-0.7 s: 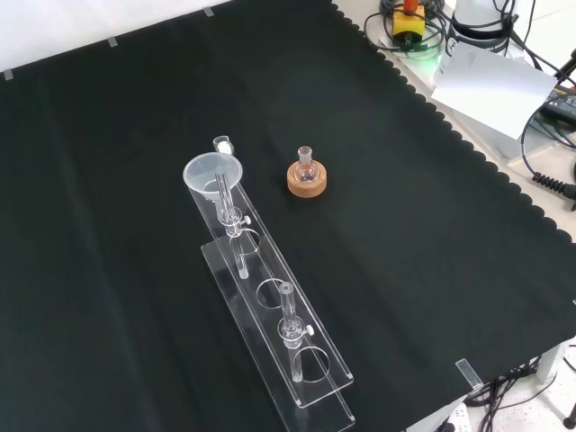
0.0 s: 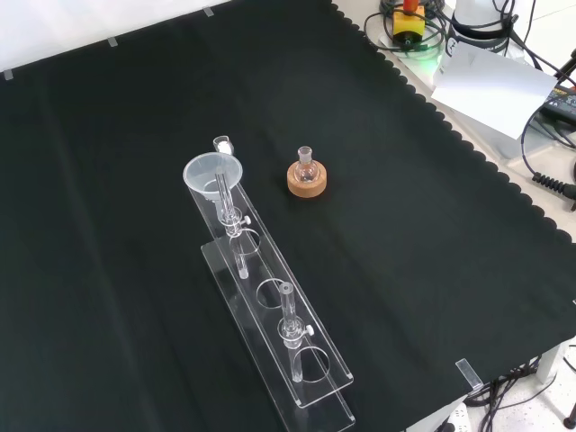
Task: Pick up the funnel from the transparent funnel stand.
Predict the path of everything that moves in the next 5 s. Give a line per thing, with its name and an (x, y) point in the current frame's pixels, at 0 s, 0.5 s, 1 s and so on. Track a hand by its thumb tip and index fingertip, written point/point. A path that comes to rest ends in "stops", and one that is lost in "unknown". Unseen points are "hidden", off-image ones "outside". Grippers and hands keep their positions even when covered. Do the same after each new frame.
white robot hand: outside outside outside (218, 37)/(157, 35) (221, 108)/(153, 110) (240, 144)/(159, 150) (252, 156)/(162, 167) (260, 164)/(164, 182) (260, 165)/(165, 188) (257, 172)/(163, 194) (256, 172)/(164, 194)

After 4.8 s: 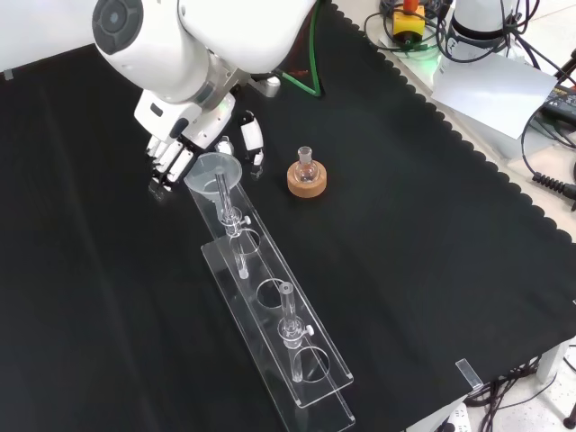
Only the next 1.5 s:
translucent plastic funnel: (214, 182) (218, 168) (221, 154) (224, 140)
transparent acrylic funnel stand: (272, 304) (275, 301) (278, 298) (281, 295)
glass tube with white stopcock: (232, 224) (238, 220) (244, 216) (250, 212)
white robot hand: (256, 177)/(161, 200) (257, 165)/(169, 184) (259, 153)/(177, 169) (261, 141)/(184, 153)

